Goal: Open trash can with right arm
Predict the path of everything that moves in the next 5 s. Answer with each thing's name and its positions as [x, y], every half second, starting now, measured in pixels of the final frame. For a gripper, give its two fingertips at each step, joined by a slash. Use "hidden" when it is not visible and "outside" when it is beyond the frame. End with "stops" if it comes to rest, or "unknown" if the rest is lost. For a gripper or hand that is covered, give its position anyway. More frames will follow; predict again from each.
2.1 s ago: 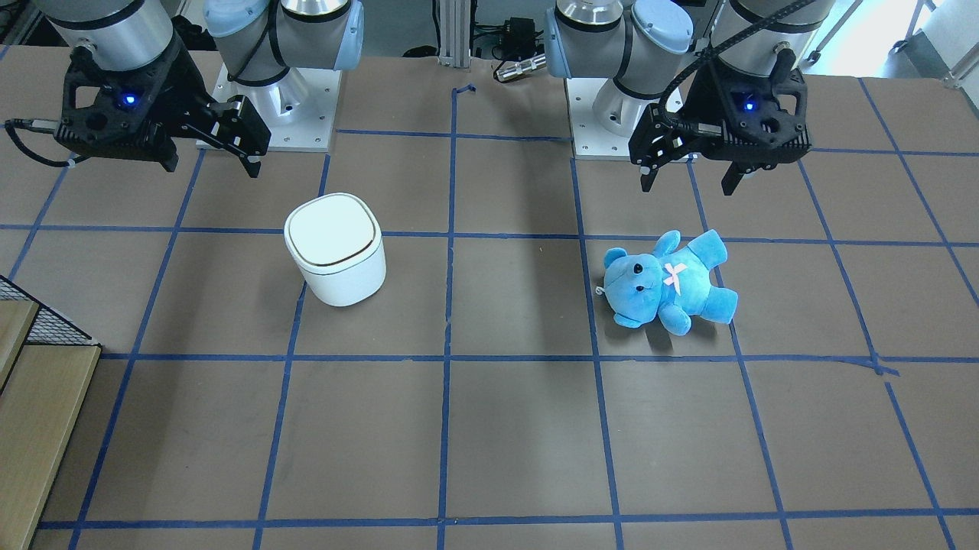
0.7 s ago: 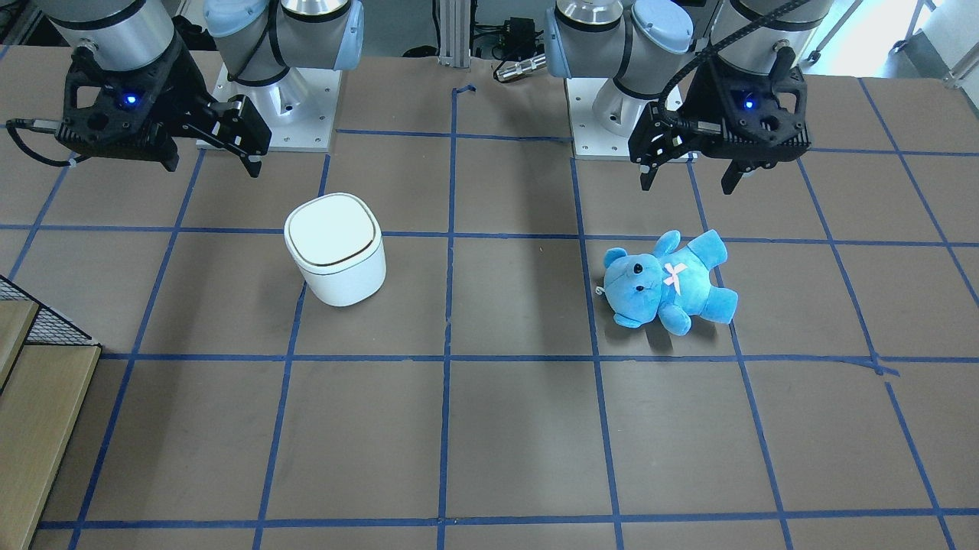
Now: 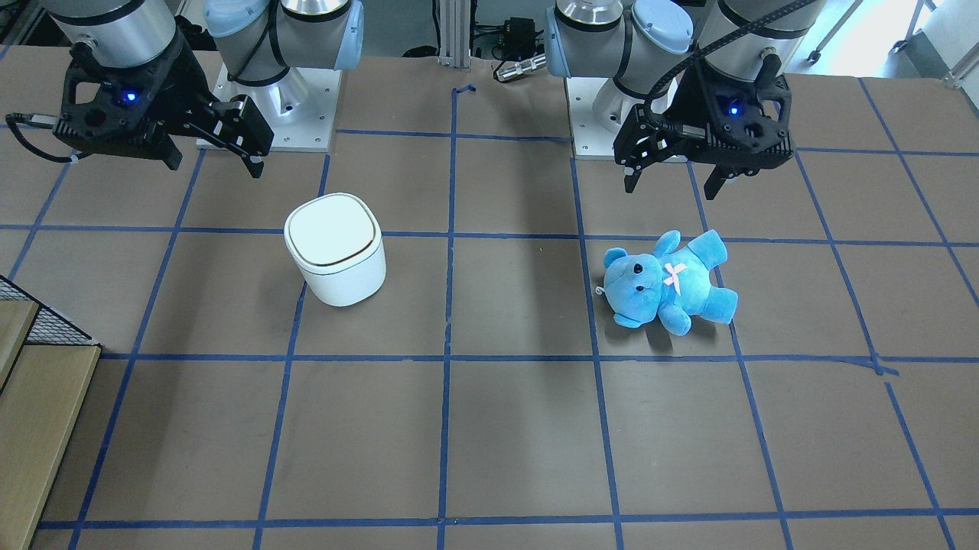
robot's right gripper: [256, 172]/[180, 164] [279, 177]/[204, 168] [290, 179]/[215, 170] [291, 179]/[215, 170] [307, 178]/[246, 170] [313, 180]/[305, 178] [320, 183]/[320, 183] [324, 185]/[323, 185] [324, 205]/[324, 205] [314, 220]/[314, 219] [319, 222]/[319, 222]

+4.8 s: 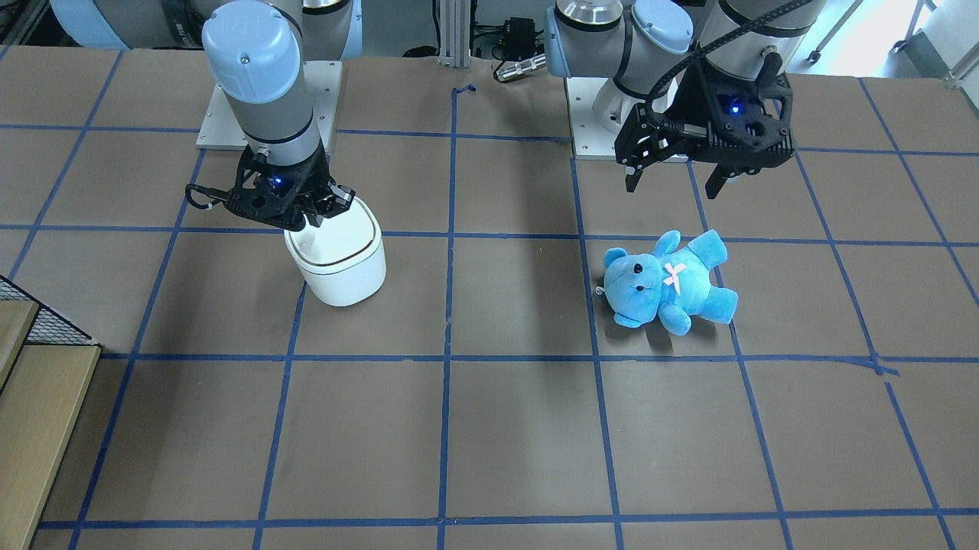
robot's right gripper: [317, 221]/[317, 221] [322, 223]/[322, 223] [323, 224]/[323, 224] [323, 225]/[323, 225] [323, 226]/[323, 226] [319, 223]/[319, 223] [308, 199]/[307, 199] [303, 191]/[296, 189] [313, 194]/[270, 180] [307, 194]/[229, 182] [260, 200]/[177, 198]

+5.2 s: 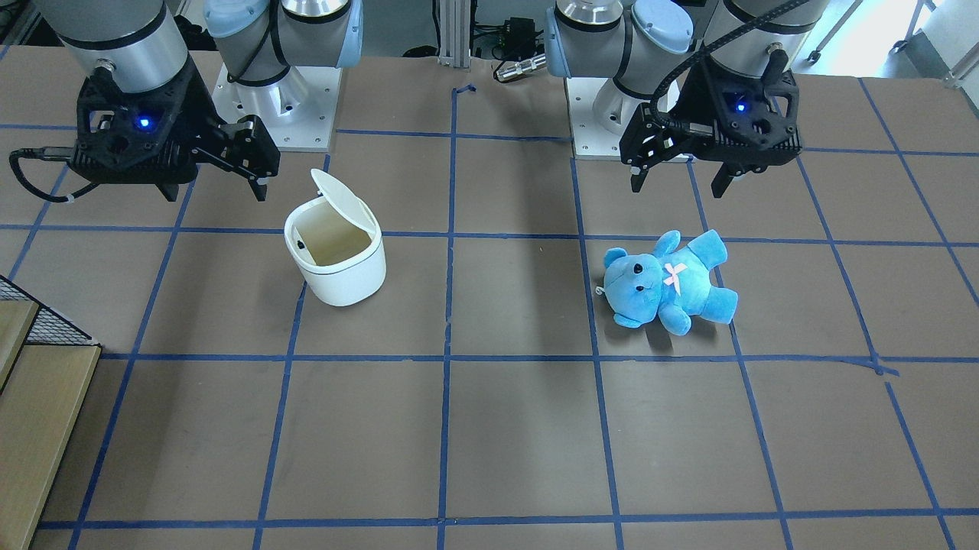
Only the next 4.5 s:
robot's right gripper: [260, 196]/[178, 195] [285, 173]/[207, 176] [288, 158]/[211, 160] [257, 166]/[174, 164] [246, 174]/[162, 172] [243, 174]/[159, 172] [244, 177]/[160, 175] [244, 178]/[160, 175] [247, 178]/[163, 176] [254, 177]/[171, 177]

